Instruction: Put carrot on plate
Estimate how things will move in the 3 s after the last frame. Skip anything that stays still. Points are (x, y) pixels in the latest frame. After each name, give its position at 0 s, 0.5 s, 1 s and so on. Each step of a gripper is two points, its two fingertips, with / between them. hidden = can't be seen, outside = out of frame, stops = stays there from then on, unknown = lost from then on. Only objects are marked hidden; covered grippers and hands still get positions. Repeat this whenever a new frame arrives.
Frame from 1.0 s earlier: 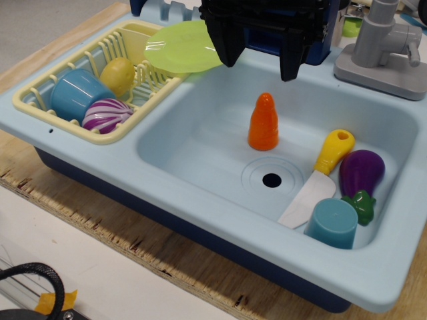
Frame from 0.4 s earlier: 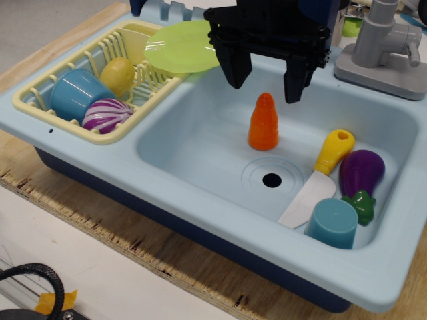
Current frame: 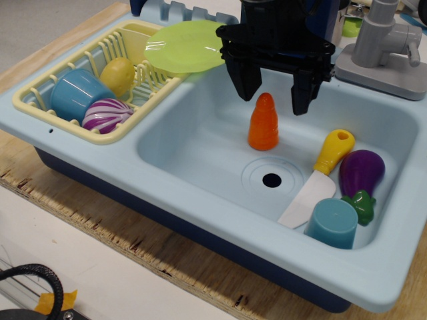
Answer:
orange toy carrot: (264, 125) (264, 125) (264, 125) (263, 122) (268, 90) (220, 52) (183, 26)
black robot gripper: (247, 99)/(299, 113) (246, 109)/(288, 120) (245, 119)/(276, 127) (246, 117)/(276, 125) (250, 85)/(284, 95) (202, 49)/(234, 57) (165, 23)/(194, 30)

